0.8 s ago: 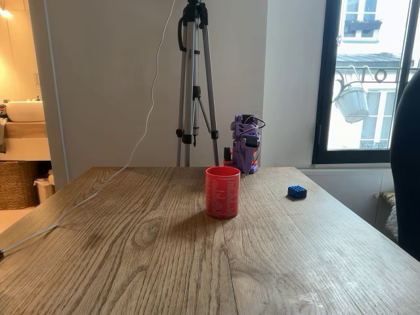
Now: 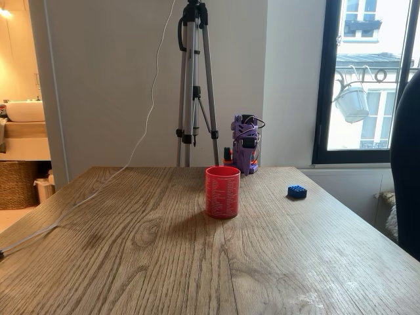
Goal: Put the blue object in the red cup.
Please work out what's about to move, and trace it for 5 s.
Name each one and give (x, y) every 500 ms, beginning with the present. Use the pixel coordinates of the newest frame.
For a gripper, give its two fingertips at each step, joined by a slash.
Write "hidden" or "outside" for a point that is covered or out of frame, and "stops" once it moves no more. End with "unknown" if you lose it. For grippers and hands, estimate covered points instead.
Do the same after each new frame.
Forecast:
blue toy brick: (297, 192) (297, 192) (297, 192) (297, 192) (297, 192) (297, 192) (295, 189) (294, 186) (289, 182) (270, 172) (251, 161)
purple gripper: (245, 173)/(246, 175) (248, 166)/(249, 168) (256, 163)/(257, 165) (285, 172)/(287, 174) (296, 178)/(305, 179) (294, 180)/(316, 182) (292, 183)/(308, 185) (290, 185)/(301, 188) (284, 185)/(291, 188) (266, 174)/(272, 175) (247, 162)/(252, 163)

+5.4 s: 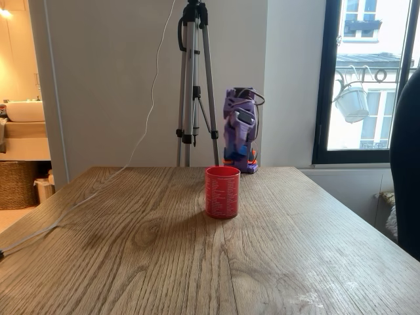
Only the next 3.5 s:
purple gripper: (232, 154)/(236, 153) (228, 155)/(234, 152) (230, 152)/(235, 151) (232, 149)/(236, 149) (232, 142)/(235, 143) (230, 133)/(232, 134) (234, 140)/(235, 141) (247, 172)/(248, 174)

